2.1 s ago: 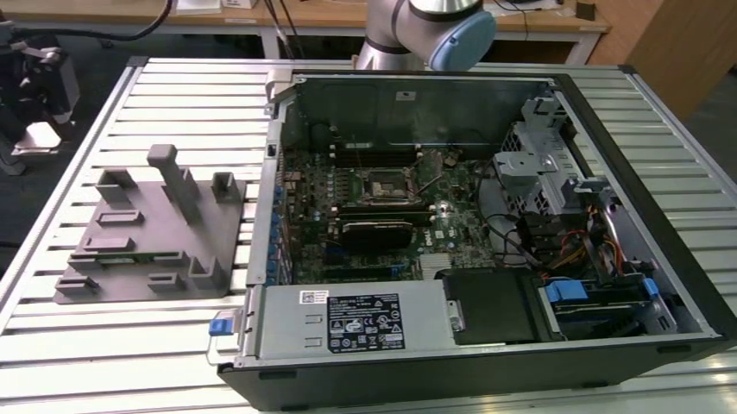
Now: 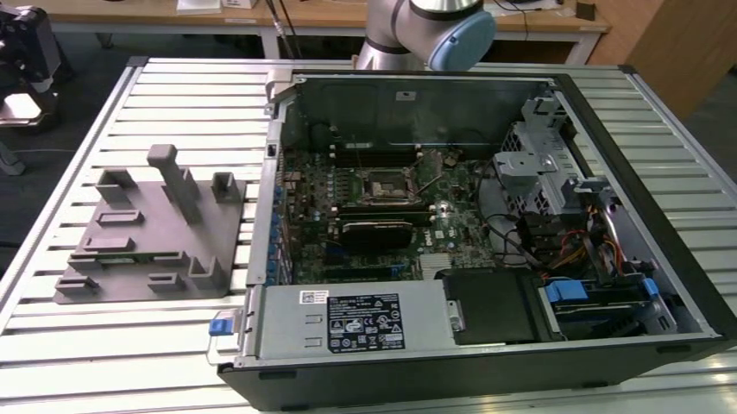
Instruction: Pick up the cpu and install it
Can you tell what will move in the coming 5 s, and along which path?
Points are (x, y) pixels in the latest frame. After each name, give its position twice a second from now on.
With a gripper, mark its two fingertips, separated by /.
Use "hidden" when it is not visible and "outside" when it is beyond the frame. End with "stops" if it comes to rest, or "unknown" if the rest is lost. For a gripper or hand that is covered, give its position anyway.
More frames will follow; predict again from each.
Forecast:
silver square CPU: (17, 109) (22, 109) (27, 109) (32, 109) (36, 109) (40, 109) (44, 109) (48, 109) (51, 109) stops
gripper: (59, 119)/(14, 119) (63, 119)/(19, 119) (68, 119)/(24, 119) (73, 119)/(29, 119) (76, 119)/(32, 119) (80, 119)/(36, 119) (84, 119)/(40, 119) (87, 119)/(43, 119) (89, 119)/(46, 119) (92, 119)/(48, 119) (95, 119)/(52, 119)

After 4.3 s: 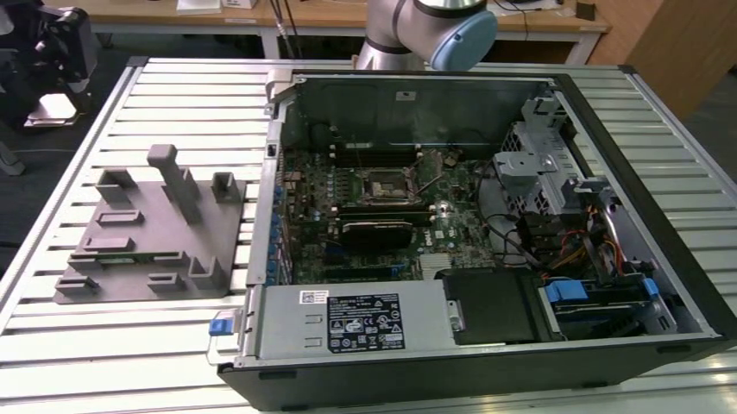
silver square CPU: (53, 109) (55, 109) (58, 109) (61, 109) (69, 109) (76, 108) (79, 108) (82, 108) (85, 108) stops
gripper: (91, 119)/(47, 119) (94, 119)/(50, 119) (97, 119)/(54, 119) (100, 118)/(56, 119) (105, 118)/(62, 119) (112, 118)/(69, 119) (116, 118)/(73, 118) (119, 118)/(76, 118) (121, 118)/(78, 118) stops

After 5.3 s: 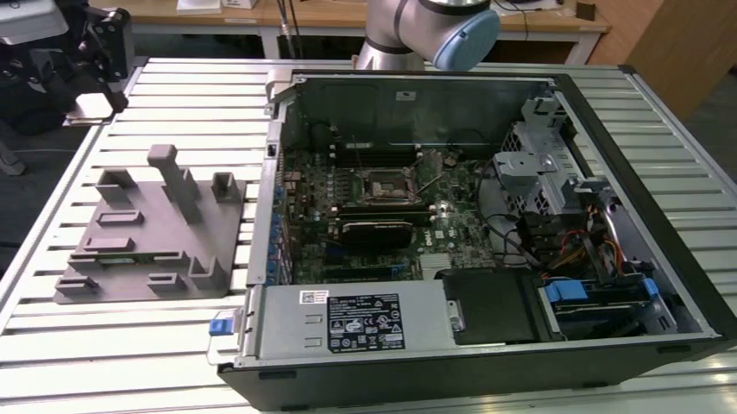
silver square CPU: (90, 108) (91, 108) (92, 108) (93, 108) (95, 108) (98, 108) (101, 108) (106, 108) (111, 108) (116, 108) (121, 108)
gripper: (125, 118)/(83, 118) (126, 118)/(83, 118) (127, 118)/(84, 118) (128, 118)/(86, 118) (130, 118)/(87, 118) (132, 118)/(90, 118) (136, 118)/(93, 118) (141, 118)/(98, 118) (145, 118)/(102, 118) (149, 118)/(107, 118) (154, 118)/(112, 118)

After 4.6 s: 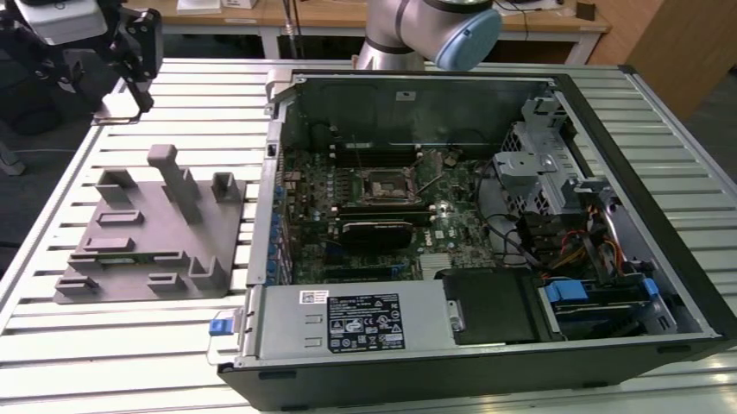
silver square CPU: (117, 108) (121, 108) (126, 108) (128, 107) (132, 107) (136, 107) (140, 107) (144, 107) (148, 107) (151, 107) (155, 107)
gripper: (150, 118)/(108, 118) (155, 118)/(112, 118) (158, 118)/(115, 118) (160, 118)/(118, 118) (164, 117)/(122, 118) (168, 117)/(126, 118) (171, 117)/(129, 118) (175, 117)/(133, 118) (181, 117)/(139, 118) (185, 117)/(144, 118) (188, 117)/(146, 118)

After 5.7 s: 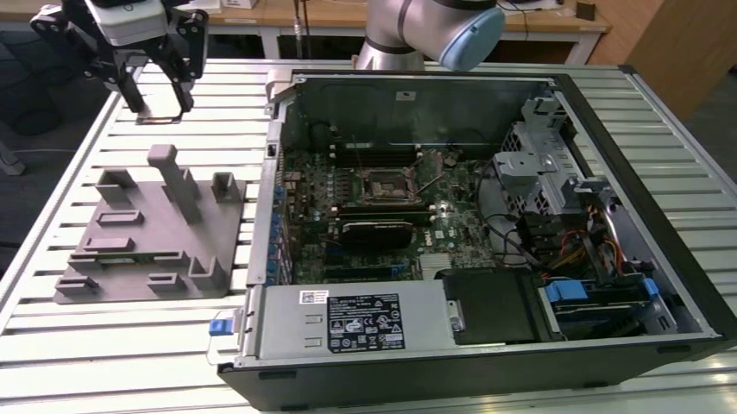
silver square CPU: (160, 107) (162, 107) (165, 107) (167, 107) (171, 107) (177, 107) (184, 107) (191, 107) (199, 107) (212, 107) (230, 107)
gripper: (190, 117)/(149, 118) (192, 117)/(151, 118) (195, 117)/(153, 118) (197, 117)/(155, 118) (199, 117)/(158, 118) (204, 117)/(163, 118) (212, 117)/(170, 117) (219, 117)/(178, 117) (226, 117)/(184, 117) (235, 117)/(194, 117) (254, 117)/(213, 117)

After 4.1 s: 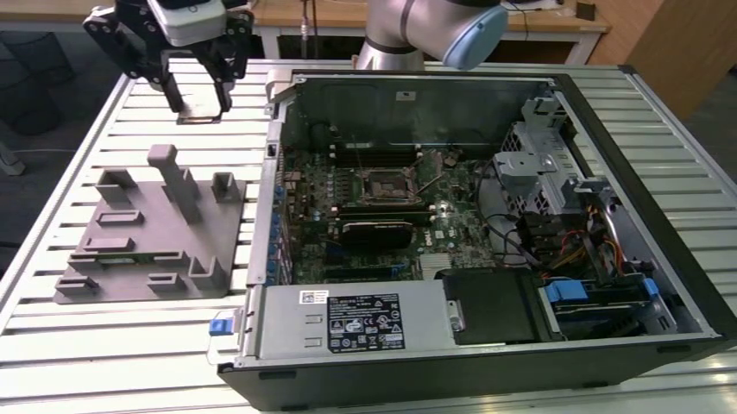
silver square CPU: (200, 107) (215, 107) (234, 107) (256, 107) (276, 107) (297, 106) (317, 106) (337, 106) (358, 106) (379, 106) (397, 106)
gripper: (227, 117)/(186, 117) (238, 117)/(198, 117) (257, 117)/(217, 117) (278, 117)/(238, 117) (298, 116)/(259, 117) (317, 116)/(278, 116) (336, 115)/(298, 116) (356, 115)/(317, 115) (375, 114)/(338, 115) (394, 114)/(357, 115) (414, 114)/(377, 114)

